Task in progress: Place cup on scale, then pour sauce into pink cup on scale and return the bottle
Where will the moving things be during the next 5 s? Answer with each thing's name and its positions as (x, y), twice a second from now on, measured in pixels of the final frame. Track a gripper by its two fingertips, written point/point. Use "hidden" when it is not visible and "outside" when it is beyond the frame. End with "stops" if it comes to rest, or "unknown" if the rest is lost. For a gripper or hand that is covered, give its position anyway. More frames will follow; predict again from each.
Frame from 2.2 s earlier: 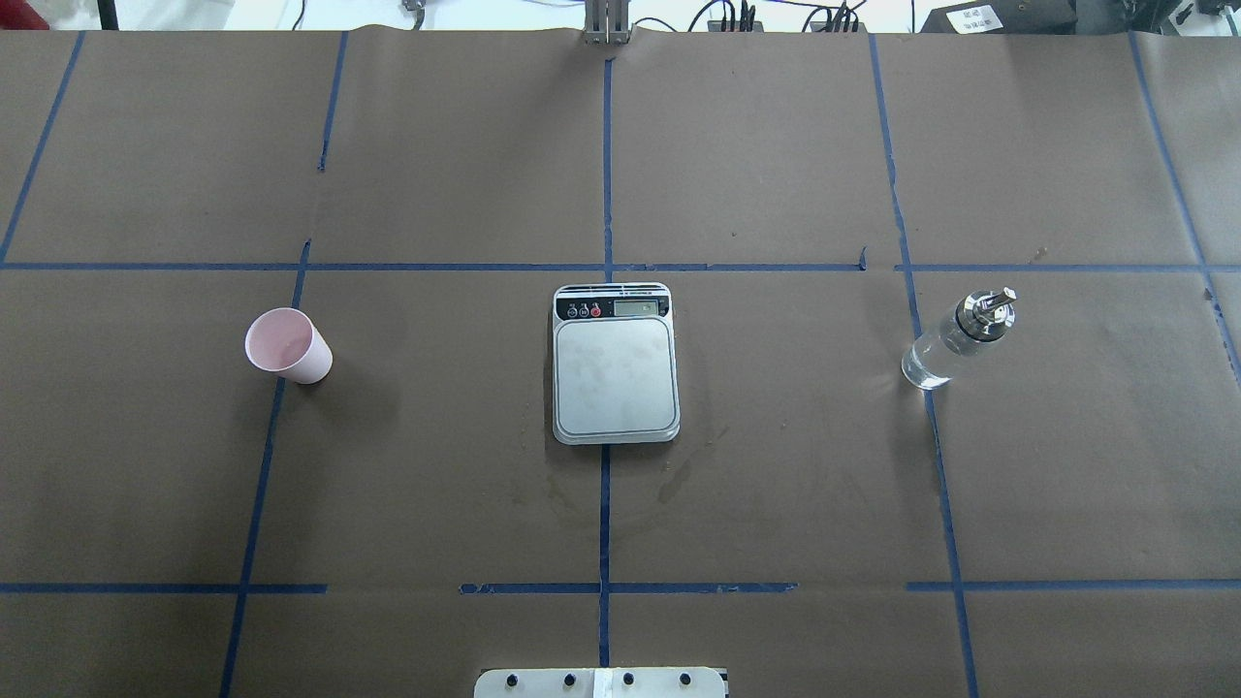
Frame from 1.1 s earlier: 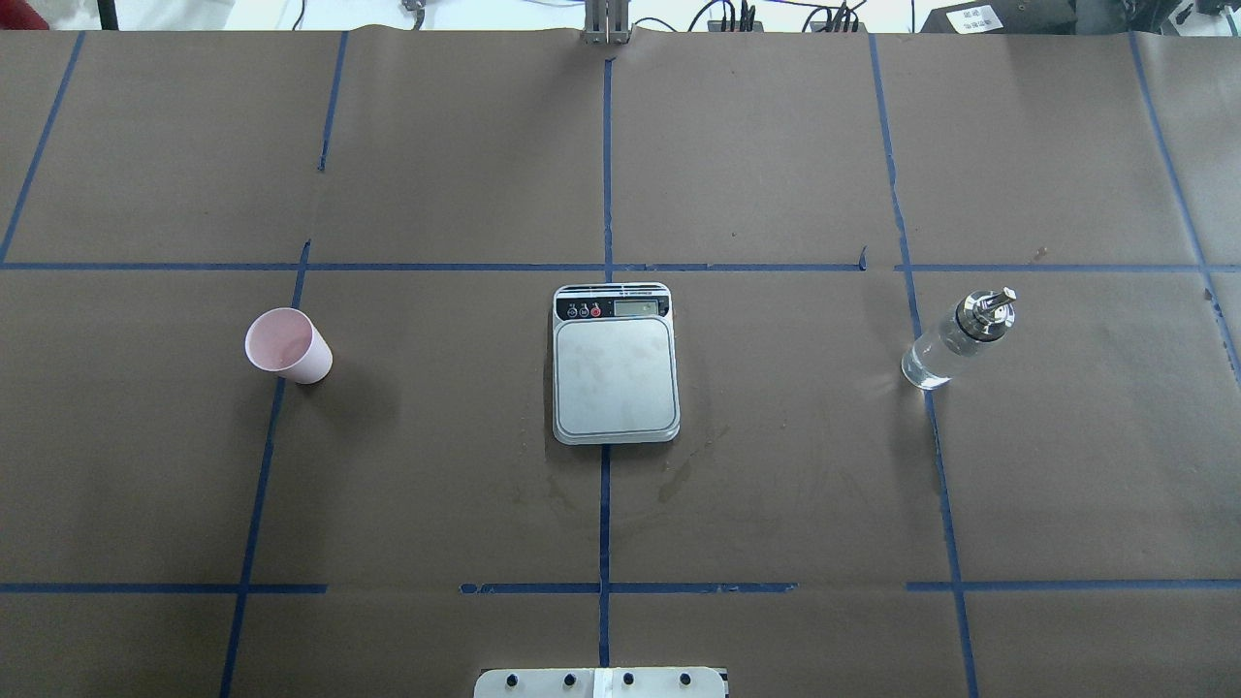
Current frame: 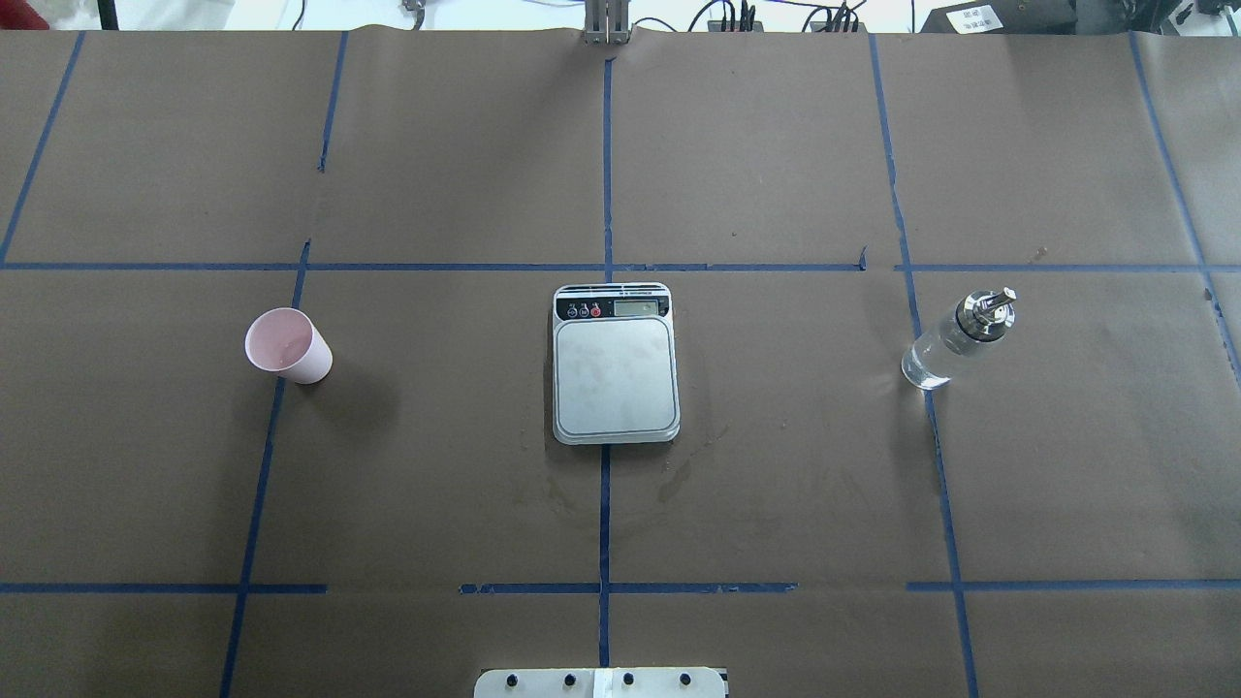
pink cup: (289, 345) (289, 345) (289, 345) (289, 345) (289, 345) (289, 345) (289, 345) (289, 345) (289, 345) (289, 345) (353, 340)
robot's left gripper: outside (15, 280)/(80, 293) (58, 277)/(125, 287) (72, 274)/(138, 283) (93, 274)/(160, 281) (113, 284)/(182, 291) (166, 308)/(235, 315) (191, 310)/(259, 317) (211, 320)/(275, 328) (240, 338)/(279, 344) (273, 337)/(275, 338)

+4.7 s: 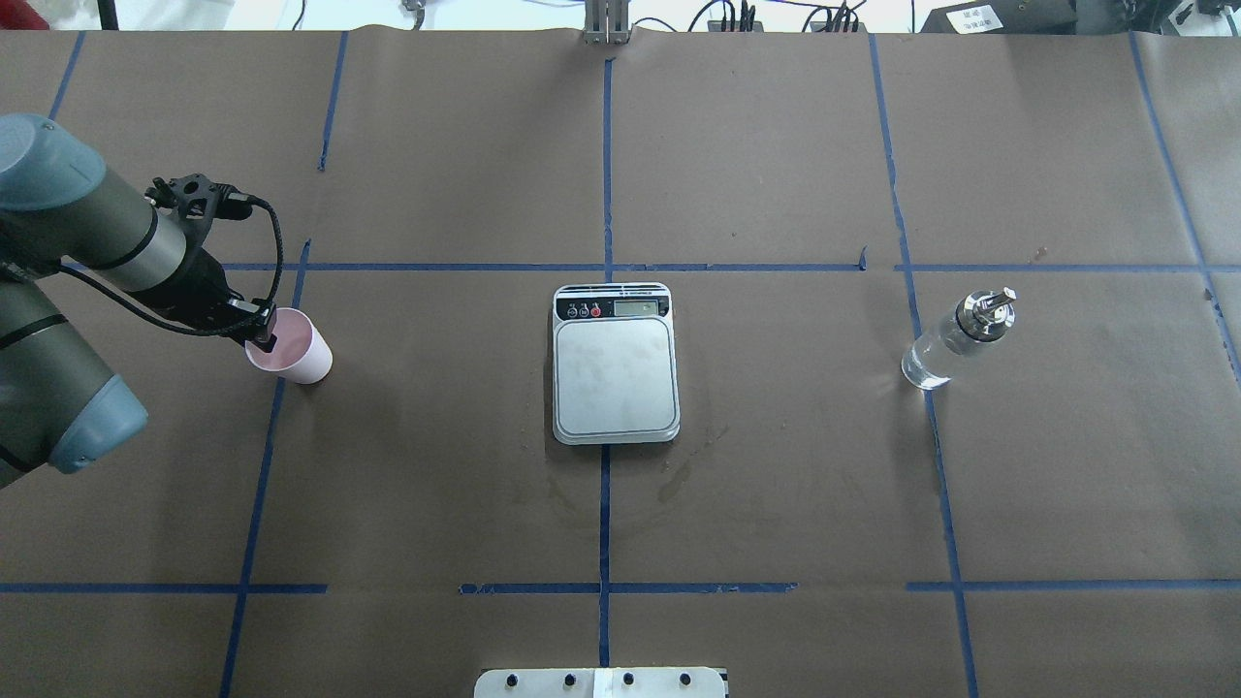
pink cup: (289, 345) (385, 337) (480, 329) (543, 329) (576, 337) (610, 344) stops
robot's left gripper: (253, 342)/(275, 346) (283, 323)/(285, 323) (408, 298)/(410, 298) (555, 341)/(558, 341) (585, 339)/(587, 339) (584, 346)/(587, 346) (573, 337)/(620, 334) (520, 292)/(600, 285) (468, 270)/(547, 260) (409, 259)/(489, 247) (311, 246)/(391, 243)
robot's right gripper: outside outside outside outside outside outside outside (1214, 303)/outside (1106, 292)/(1167, 292) (1005, 344)/(1078, 345) (950, 393)/(1030, 390)

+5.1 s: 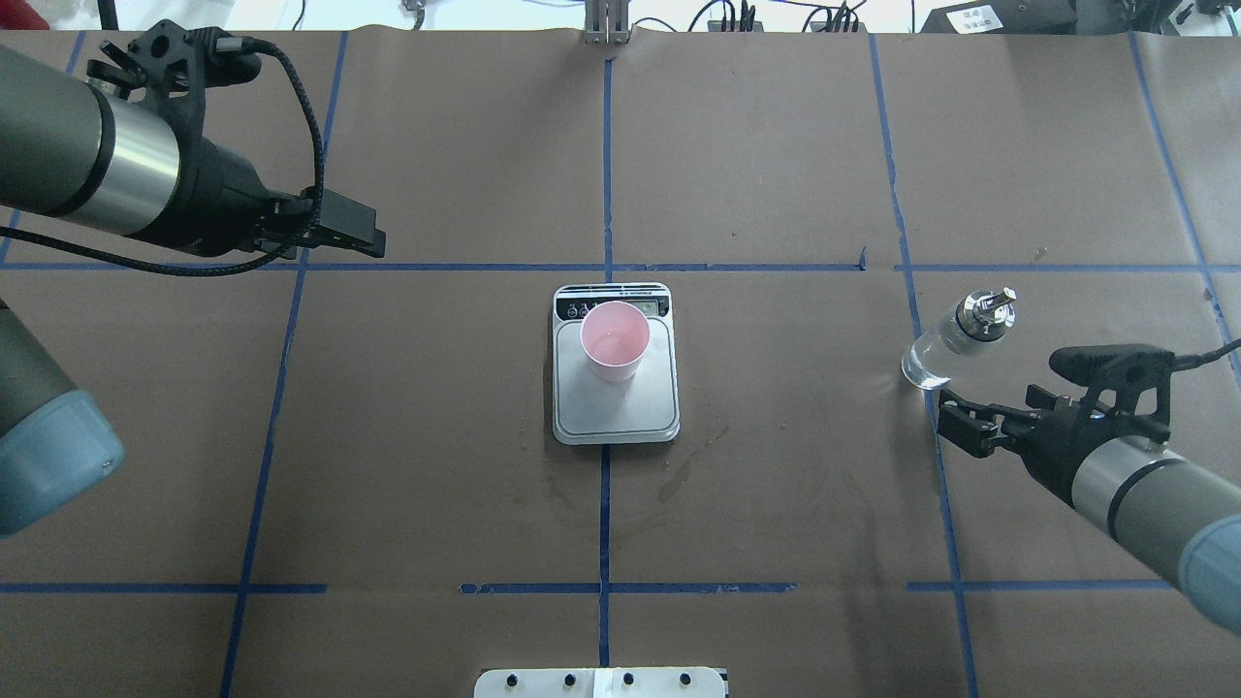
robot's left gripper: (302, 247)/(382, 245) (270, 246)/(351, 249) (256, 241)/(337, 245) (244, 244)/(327, 248) stops
robot's right gripper: (945, 397)/(1025, 393) (938, 392)/(1020, 385) (932, 389)/(1010, 383) (933, 382)/(1012, 375) (927, 386)/(1005, 378) (925, 386)/(1002, 378) (908, 372)/(983, 365) (910, 362)/(985, 355) (916, 346)/(991, 341) (900, 336)/(975, 332) (902, 333)/(974, 330)

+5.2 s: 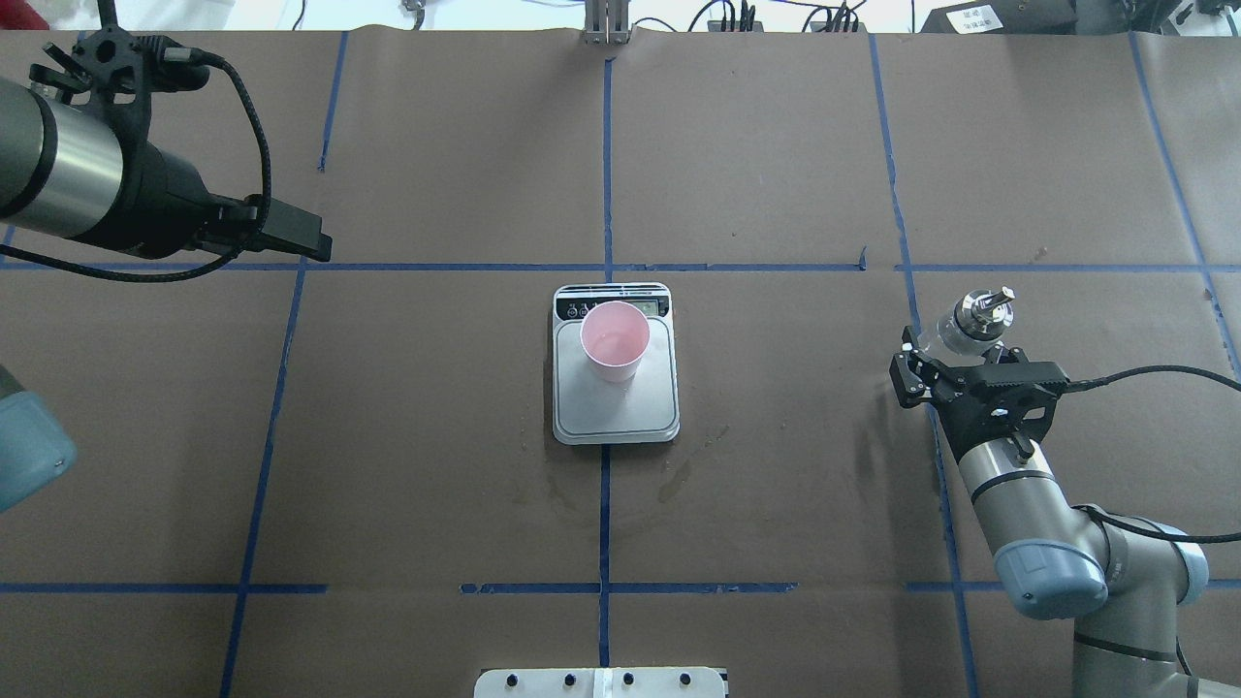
clear bottle with metal spout: (956, 341) (958, 336) (893, 302) (815, 285) (766, 291) (749, 284) (743, 266) (758, 259) (761, 259) (767, 269) (770, 287)
robot's left gripper: (242, 246)/(325, 250) (240, 244)/(324, 248) (233, 247)/(317, 251) (166, 231)/(249, 250) (88, 194)/(172, 225) stops
robot's right gripper: (908, 332)/(971, 329) (914, 314)/(966, 308) (879, 291)/(935, 278) (776, 287)/(829, 268) (754, 292)/(793, 263) (733, 289)/(759, 259) (747, 260)/(756, 228) (768, 249)/(763, 219) (771, 249)/(765, 220) (773, 264)/(783, 236) (756, 281)/(791, 256)

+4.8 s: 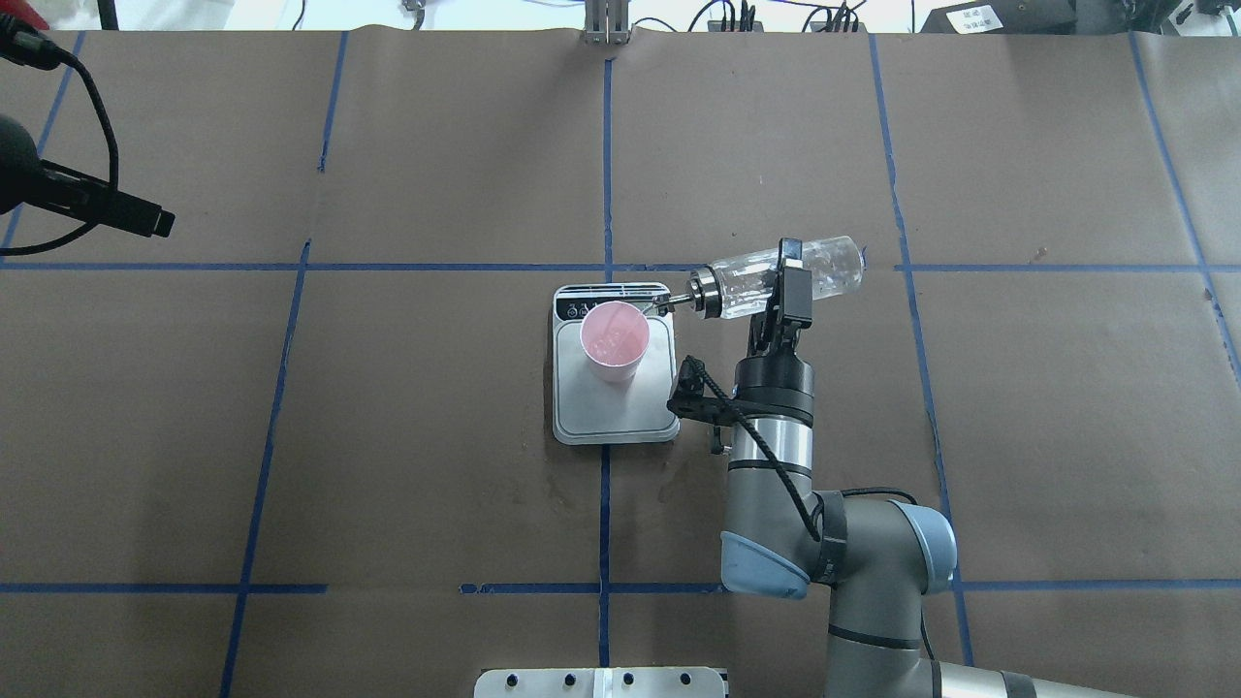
clear bottle with metal spout: (776, 277) (762, 302) (811, 307) (957, 314) (971, 316) (954, 328) (937, 341) (932, 348) (932, 355) stops
robot's right gripper: (767, 275)/(793, 248) (738, 293)/(785, 272) (780, 295)/(834, 284) (915, 309)/(965, 305) (927, 307)/(977, 304) (916, 316)/(967, 311) (893, 332)/(944, 327) (889, 342)/(939, 336) (880, 359)/(951, 350) (891, 383)/(963, 371) (913, 427)/(984, 412)

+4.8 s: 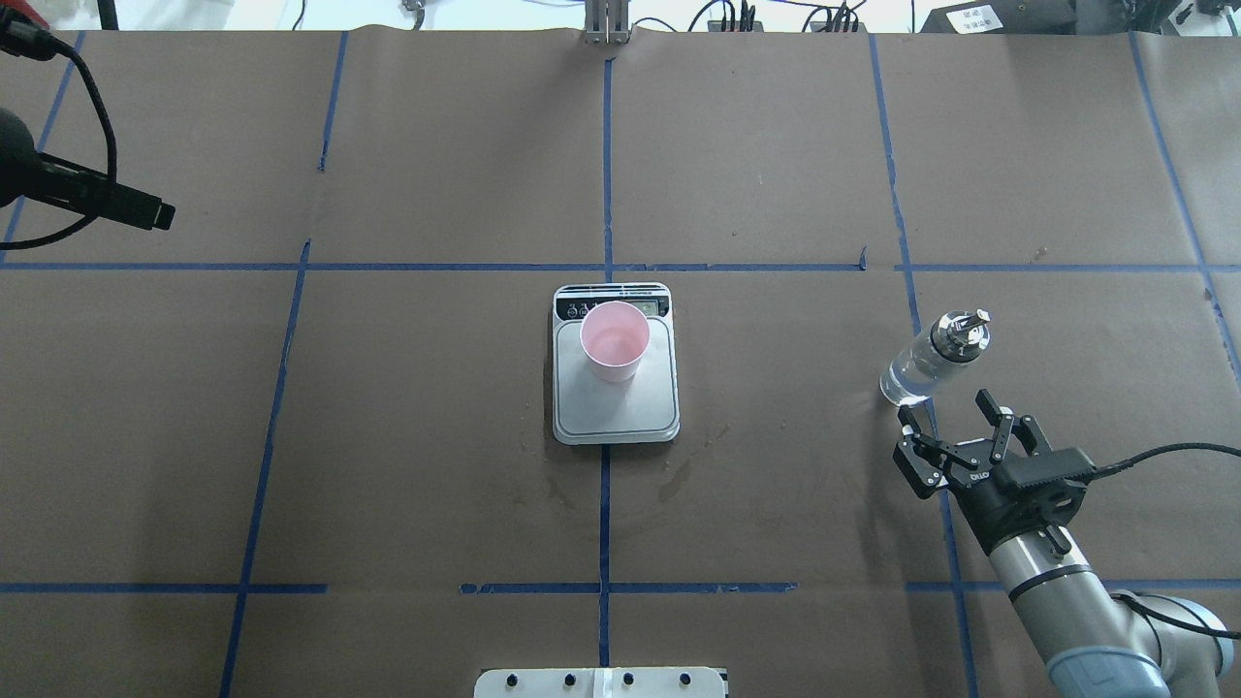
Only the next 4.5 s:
robot's left gripper: (82, 187)/(167, 217) (81, 187)/(166, 217) (74, 194)/(159, 224) (31, 181)/(116, 212) outside outside outside outside outside outside
robot's right gripper: (903, 408)/(975, 394) (982, 443)/(1050, 426) (1071, 418)/(1139, 400) (1100, 311)/(1170, 293) (1206, 225)/outside outside outside outside outside outside

